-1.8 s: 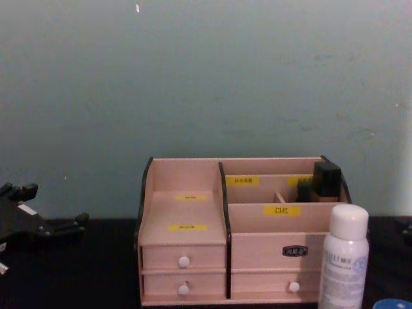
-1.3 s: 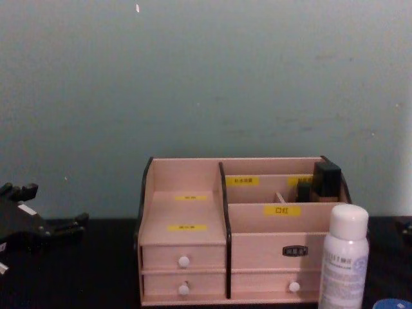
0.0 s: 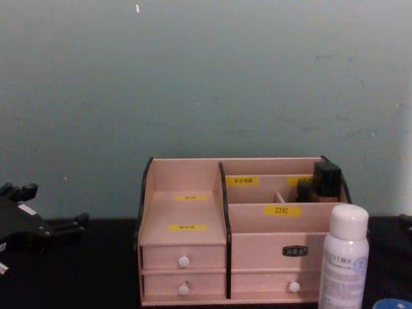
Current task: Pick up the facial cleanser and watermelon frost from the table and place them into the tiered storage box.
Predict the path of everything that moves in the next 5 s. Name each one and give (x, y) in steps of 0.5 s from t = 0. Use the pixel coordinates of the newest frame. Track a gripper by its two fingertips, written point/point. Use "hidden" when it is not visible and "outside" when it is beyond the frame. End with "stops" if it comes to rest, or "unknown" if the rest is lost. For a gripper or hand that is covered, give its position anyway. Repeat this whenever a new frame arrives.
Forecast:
robot's right gripper: (406, 221)/outside outside (407, 253)/outside (374, 269)/outside (348, 277)/(386, 242) (333, 268)/(371, 236) (324, 269)/(362, 239) (320, 270)/(358, 242) (320, 271)/(358, 244) stops

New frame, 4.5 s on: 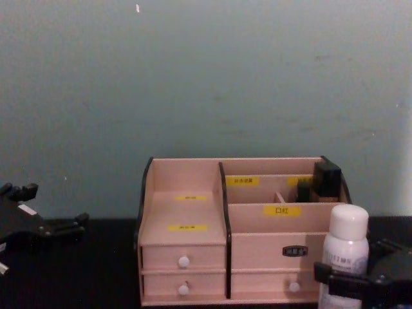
white spray bottle: (344, 270) (344, 270) (345, 269) (346, 268) (346, 266) (346, 257) (345, 238) (336, 191) (317, 163) (299, 140) (287, 141)
robot's right gripper: (320, 270)/(358, 244) (318, 271)/(356, 245) (320, 269)/(355, 246) (325, 264)/(348, 249) (325, 264)/(348, 249) (325, 252)/(348, 237) (324, 230)/(347, 215) (315, 184)/(338, 171) (295, 144)/(318, 133) (279, 135)/(301, 125) (265, 135)/(286, 125)

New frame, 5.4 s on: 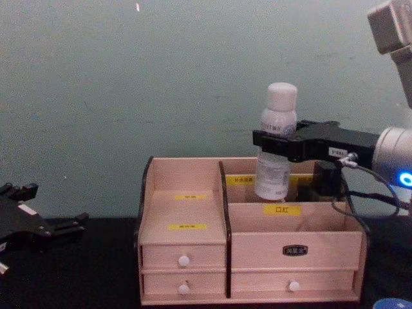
white spray bottle: (277, 142) (269, 142) (263, 146) (261, 152) (261, 160) (261, 167) (261, 170) (261, 170) (261, 176) (261, 182) (261, 182)
robot's right gripper: (258, 136)/(280, 126) (251, 136)/(273, 127) (245, 141)/(267, 132) (243, 147)/(265, 137) (243, 156)/(265, 147) (244, 164)/(266, 155) (244, 166)/(266, 157) (244, 166)/(266, 157) (241, 167)/(270, 155) (238, 169)/(274, 154) (244, 162)/(281, 146)

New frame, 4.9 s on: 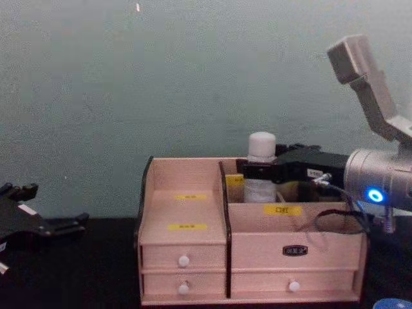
robot's right gripper: (241, 165)/(278, 149) (269, 153)/(307, 135) (317, 160)/(355, 141) (361, 219)/(394, 193) (389, 279)/outside outside outside outside outside outside outside

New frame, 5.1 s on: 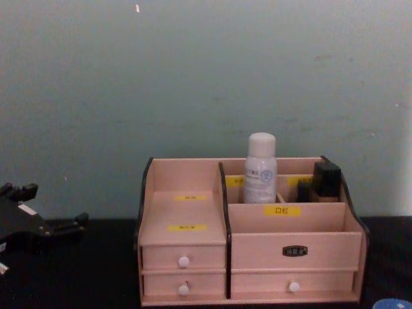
cream jar with blue lid: (390, 308) (390, 308) (390, 308) (390, 308) (389, 308) (389, 308) (385, 308) (381, 306) (377, 304) (348, 274) (313, 247)
robot's right gripper: outside outside outside outside outside outside outside outside outside/(402, 287) (349, 272)/(367, 248) (314, 246)/(333, 222)

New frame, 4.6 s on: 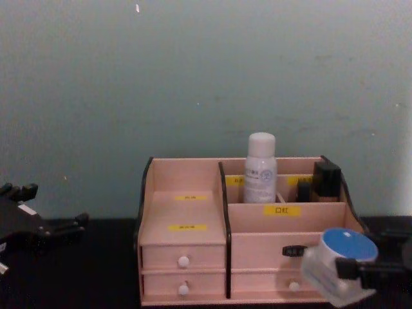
cream jar with blue lid: (341, 267) (306, 242) (275, 218) (250, 209) (226, 200) (212, 199) (201, 200) (194, 201) (192, 203) (191, 205) (188, 207)
robot's right gripper: (341, 265)/(359, 241) (308, 241)/(326, 218) (277, 217)/(295, 195) (247, 199)/(266, 178) (221, 194)/(240, 173) (203, 194)/(222, 174) (189, 193)/(209, 173) (188, 197)/(208, 178) (185, 203)/(204, 184) stops

